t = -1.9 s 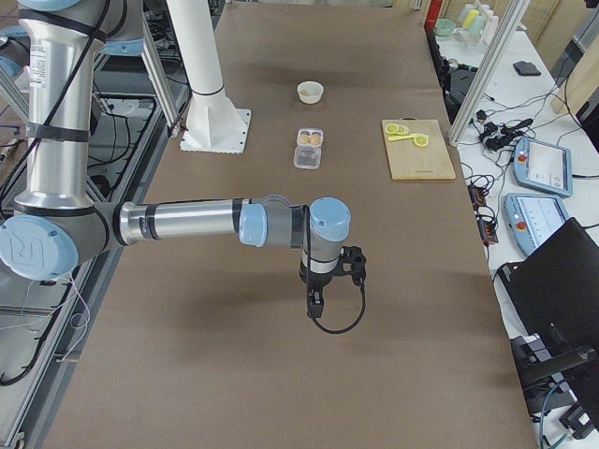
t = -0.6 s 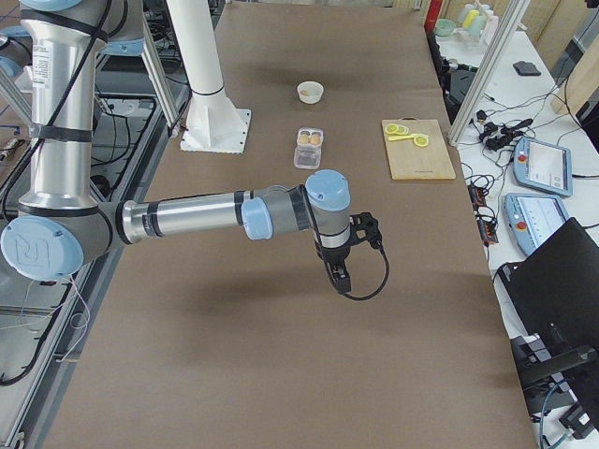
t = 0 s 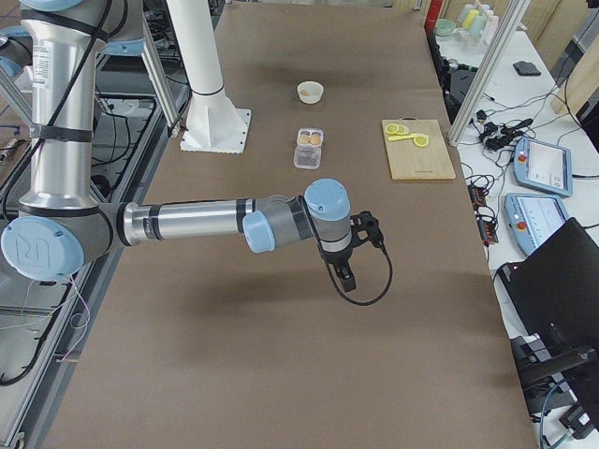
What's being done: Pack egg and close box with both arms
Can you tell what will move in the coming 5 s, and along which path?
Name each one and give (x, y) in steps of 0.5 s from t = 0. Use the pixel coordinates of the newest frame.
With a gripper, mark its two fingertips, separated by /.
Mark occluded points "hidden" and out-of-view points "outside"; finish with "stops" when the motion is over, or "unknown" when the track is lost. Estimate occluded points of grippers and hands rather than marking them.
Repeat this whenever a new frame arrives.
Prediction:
robot's left gripper: outside outside outside (342, 8)/(337, 11) (335, 27)/(331, 30) (330, 46)/(325, 49) (323, 64)/(317, 68) (319, 78)/(312, 83) (317, 84)/(311, 89) (311, 90)/(306, 94) (310, 92)/(304, 96)
robot's right gripper: (334, 257)/(347, 286) (337, 246)/(349, 274) (341, 212)/(347, 238) (333, 181)/(335, 205) (323, 164)/(323, 186) (313, 148)/(311, 169) (307, 142)/(305, 162) (307, 147)/(306, 165) (306, 151)/(305, 170) stops

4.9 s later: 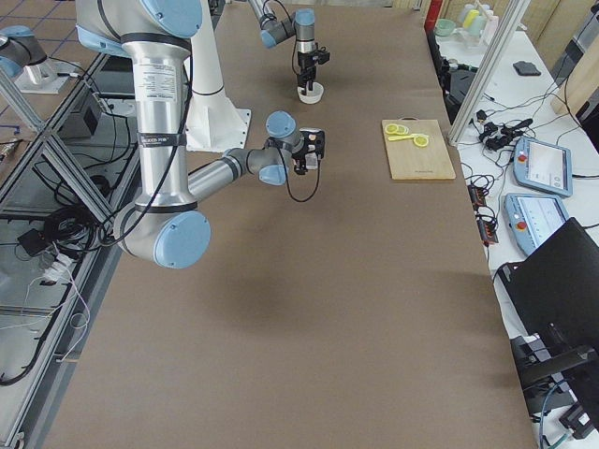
brown egg: (305, 93) (305, 93) (305, 93) (305, 93) (306, 91) (307, 88) (312, 89) (319, 94) (313, 104) (304, 116) (305, 119)
robot's left gripper: (310, 92)/(304, 96) (311, 93)/(305, 97) (311, 94)/(305, 98) (310, 94)/(306, 99) (310, 94)/(306, 97) (311, 91)/(306, 94) (315, 89)/(311, 92) (324, 96)/(321, 97) (323, 104)/(318, 105) (311, 118)/(305, 120) (311, 120)/(305, 121)

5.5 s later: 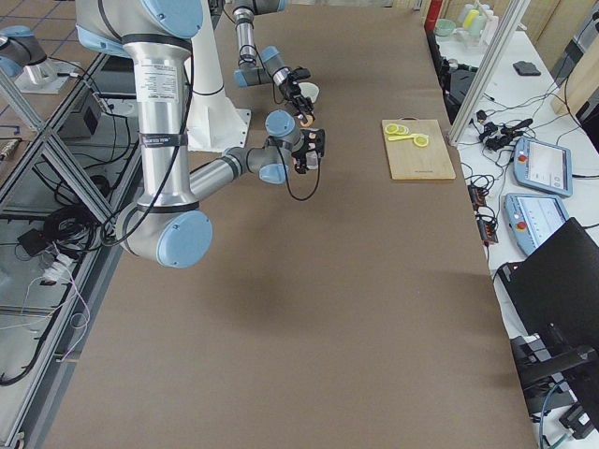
robot's left gripper: (315, 121)/(308, 123) (317, 124)/(311, 127) (316, 126)/(310, 129) (313, 127)/(307, 130) (312, 128)/(306, 130) (313, 127)/(305, 130) (314, 123)/(302, 127) (319, 119)/(309, 121) (324, 116)/(324, 116) (317, 110)/(317, 110) (316, 116)/(316, 116)

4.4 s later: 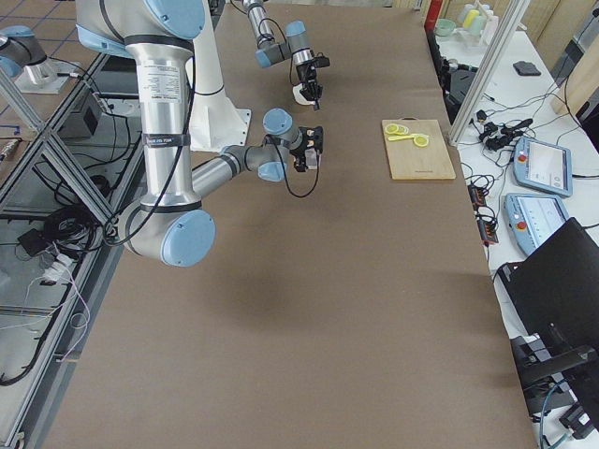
robot's left gripper: (319, 111)/(319, 111) (316, 115)/(316, 115) (313, 123)/(313, 123) (312, 130)/(312, 130) stops
robot's right gripper: (307, 145)/(306, 167) (305, 144)/(304, 166) (304, 142)/(302, 164) (302, 139)/(300, 161) (303, 146)/(300, 164) (304, 154)/(301, 170) (305, 159)/(303, 171) (305, 164)/(304, 170) stops

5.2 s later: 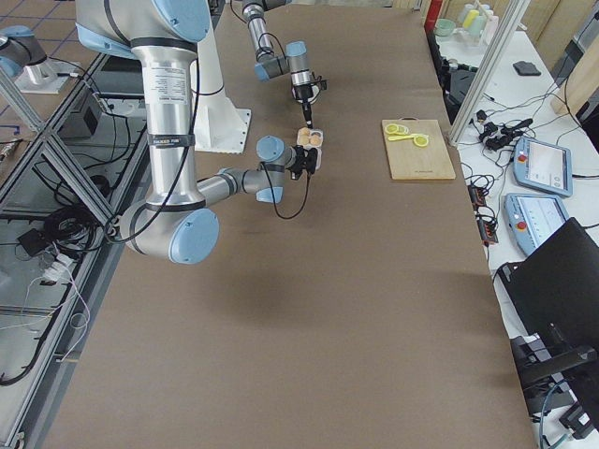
robot's right gripper: (305, 166)/(305, 166) (306, 162)/(306, 162) (307, 155)/(307, 155) (307, 148)/(307, 148) (307, 143)/(307, 143) (307, 136)/(307, 136) (306, 134)/(306, 134) (306, 133)/(306, 134) (306, 130)/(306, 130) (307, 126)/(307, 128) (308, 117)/(306, 128)

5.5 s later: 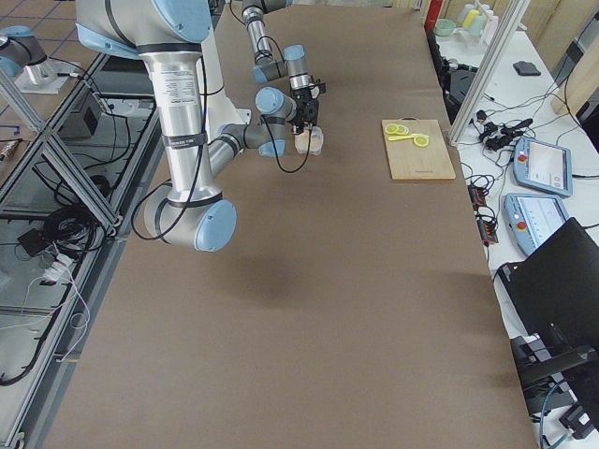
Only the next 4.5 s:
clear plastic egg box: (309, 140) (309, 140) (308, 146) (308, 151) stops
robot's left gripper: (312, 134)/(312, 134) (312, 132)/(312, 132) (314, 125)/(314, 125) (319, 116)/(319, 116) (324, 104)/(324, 104) (324, 108)/(324, 108) (323, 111)/(323, 111) (324, 105)/(324, 106) (329, 75)/(330, 79) (340, 41)/(339, 51)
robot's right gripper: (308, 114)/(306, 126) (307, 111)/(306, 123) (305, 111)/(303, 123) (301, 108)/(300, 120) (301, 106)/(300, 118) (310, 115)/(308, 127) (312, 130)/(311, 142) (320, 152)/(320, 168) (333, 179)/(333, 206) (341, 221)/(346, 249)

